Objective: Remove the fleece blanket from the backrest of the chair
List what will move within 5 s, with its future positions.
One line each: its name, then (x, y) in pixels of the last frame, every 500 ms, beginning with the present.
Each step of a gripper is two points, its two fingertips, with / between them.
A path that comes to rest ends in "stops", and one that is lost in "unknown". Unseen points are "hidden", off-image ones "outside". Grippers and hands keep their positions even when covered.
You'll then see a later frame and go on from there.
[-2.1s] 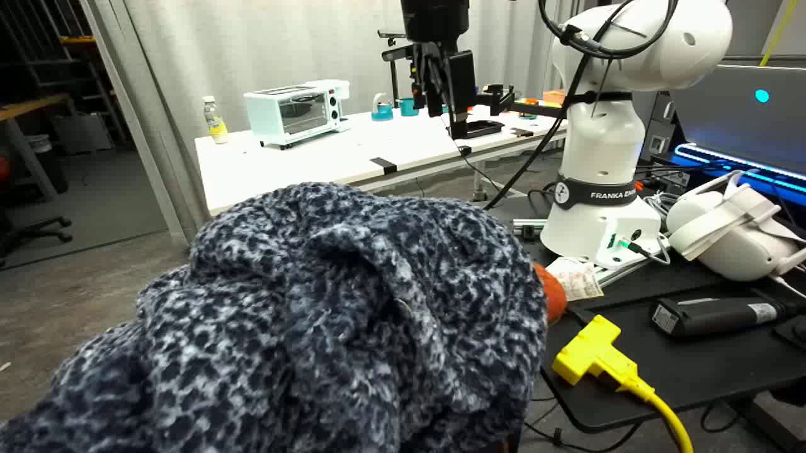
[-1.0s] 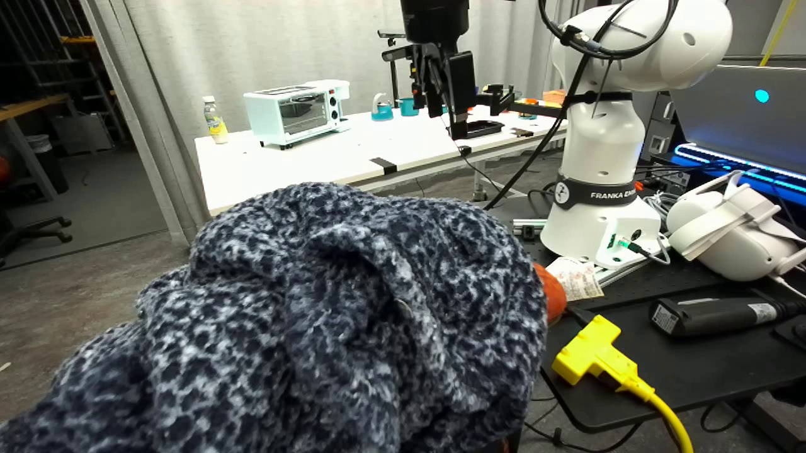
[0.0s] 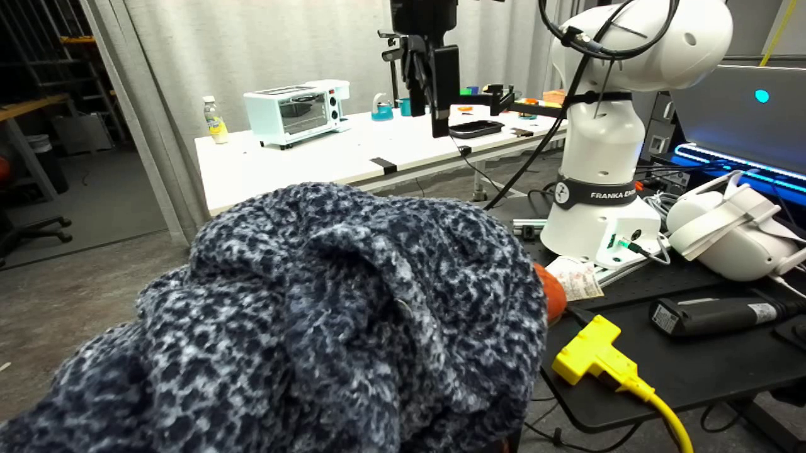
gripper: (417, 114)/(437, 135) (384, 116)/(406, 133) (375, 120)/(400, 135) (374, 119)/(400, 135) (350, 116)/(386, 130) (333, 50)/(434, 34) (304, 60)/(414, 42) (314, 79)/(424, 69) (333, 155)/(427, 173) (336, 229)/(415, 266) (351, 275)/(408, 308)

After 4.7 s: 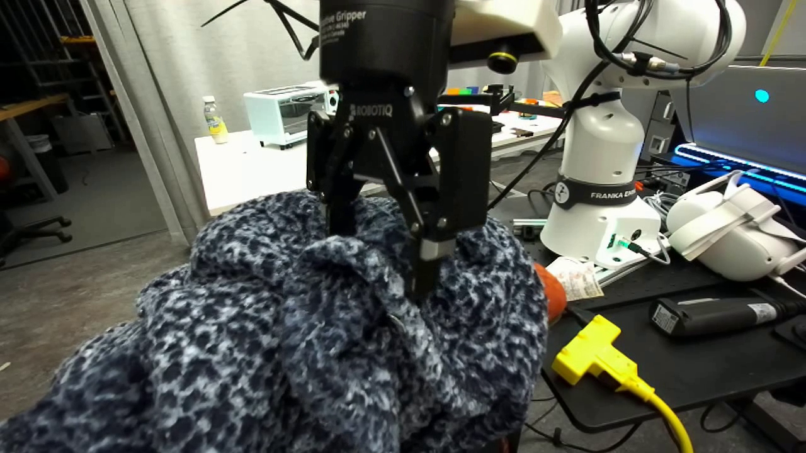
dark blue spotted fleece blanket: (317, 338) (316, 340) (287, 311) (193, 225) (181, 206) (195, 185) (213, 179) (254, 181) (259, 193) (291, 209) (322, 224)
gripper: (342, 253)/(418, 292) (353, 280)/(388, 301) (273, 172)/(276, 173) outside outside outside outside outside outside outside (296, 60)/(297, 61)

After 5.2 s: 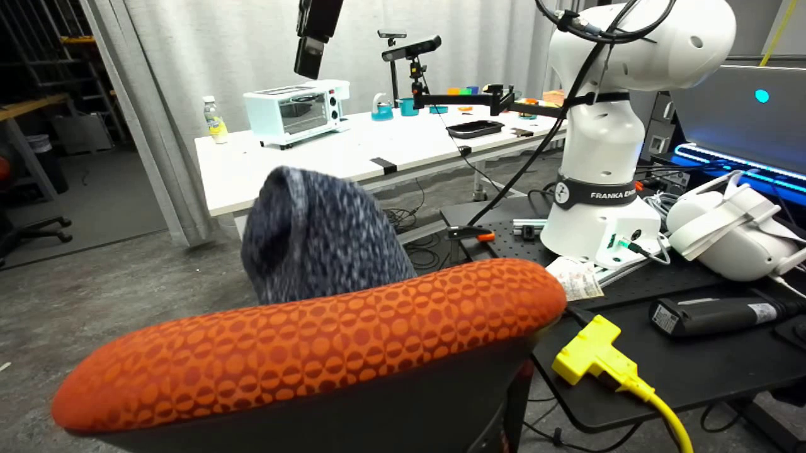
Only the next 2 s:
dark blue spotted fleece blanket: (327, 296) (345, 342) stops

